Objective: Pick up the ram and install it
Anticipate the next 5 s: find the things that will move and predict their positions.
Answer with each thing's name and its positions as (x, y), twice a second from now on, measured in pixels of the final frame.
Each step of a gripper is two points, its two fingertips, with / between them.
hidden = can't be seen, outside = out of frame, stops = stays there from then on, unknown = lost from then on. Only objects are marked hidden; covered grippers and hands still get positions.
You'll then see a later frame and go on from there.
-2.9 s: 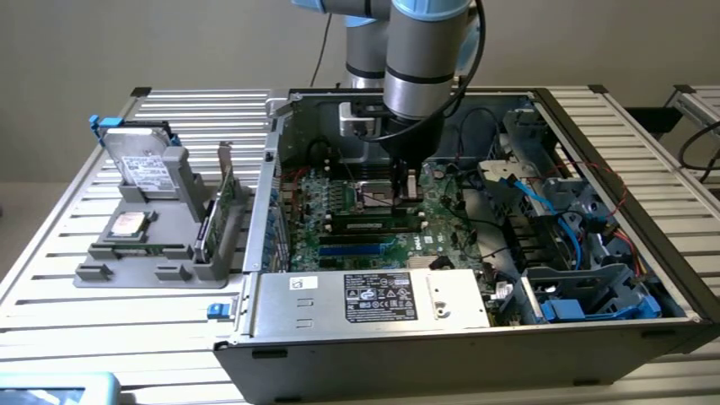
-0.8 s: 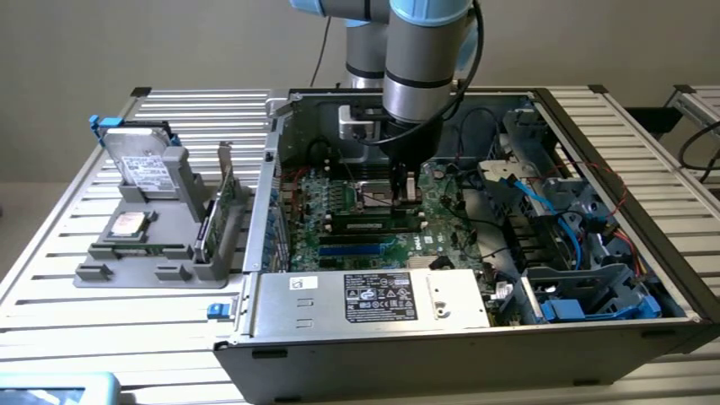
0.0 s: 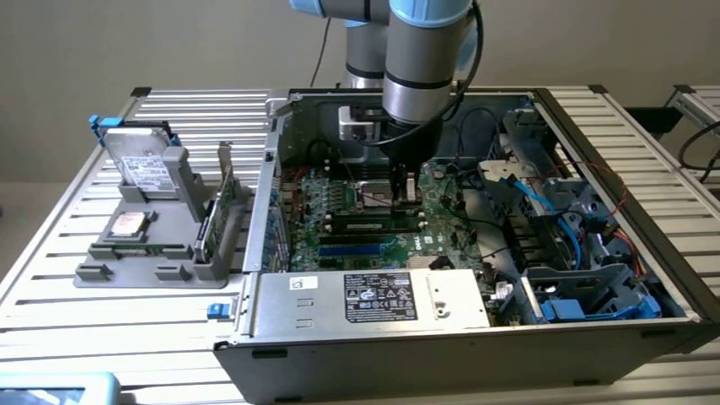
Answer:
gripper: (396, 217)/(397, 218) (392, 214)/(392, 214) (378, 214)/(378, 214) (369, 214)/(369, 215) (367, 215)/(367, 215) stops

